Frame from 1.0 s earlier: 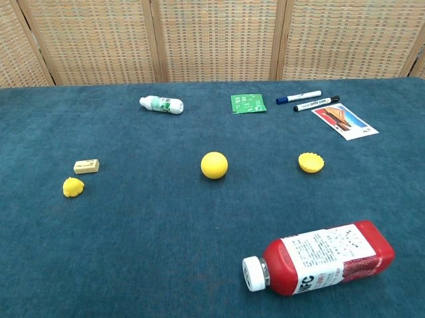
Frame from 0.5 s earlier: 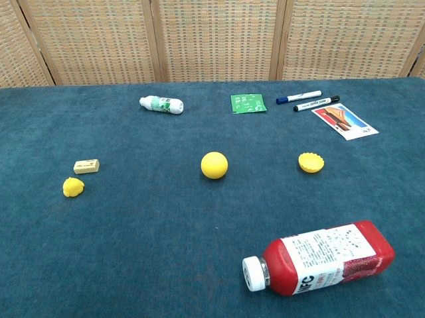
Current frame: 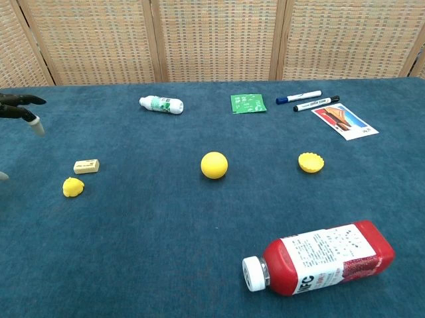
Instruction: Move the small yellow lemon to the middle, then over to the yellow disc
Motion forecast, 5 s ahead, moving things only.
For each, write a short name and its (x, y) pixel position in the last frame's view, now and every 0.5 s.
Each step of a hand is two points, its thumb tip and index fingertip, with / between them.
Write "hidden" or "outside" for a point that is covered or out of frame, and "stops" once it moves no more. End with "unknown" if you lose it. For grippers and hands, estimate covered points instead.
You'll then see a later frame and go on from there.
small yellow lemon-like toy: (73, 187) (73, 187) (73, 187) (76, 184) (107, 164) (225, 173) (250, 201) (250, 215) stops
left robot hand: (7, 177)/(42, 134) (53, 184)/(76, 159) (60, 192)/(80, 172) (67, 191)/(83, 175) (99, 172)/(114, 156) (212, 179)/(236, 166) (238, 206)/(260, 195) (232, 224)/(269, 203) (165, 125)/(216, 61) outside outside

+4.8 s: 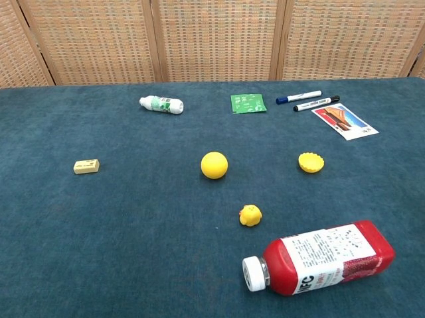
small yellow lemon-like toy: (250, 215) (250, 215) (250, 215) (250, 215) (250, 215) (251, 204) (273, 165) (310, 150) (312, 153) (310, 157) (310, 159)
right robot hand: outside (322, 200)/(259, 156) (259, 214)/(214, 193) (260, 219)/(223, 202) (260, 222)/(232, 209) (260, 213)/(241, 202) (281, 174)/(263, 162) (317, 158)/(302, 146) (318, 161)/(304, 149) (316, 162)/(298, 149) (318, 158)/(292, 142)

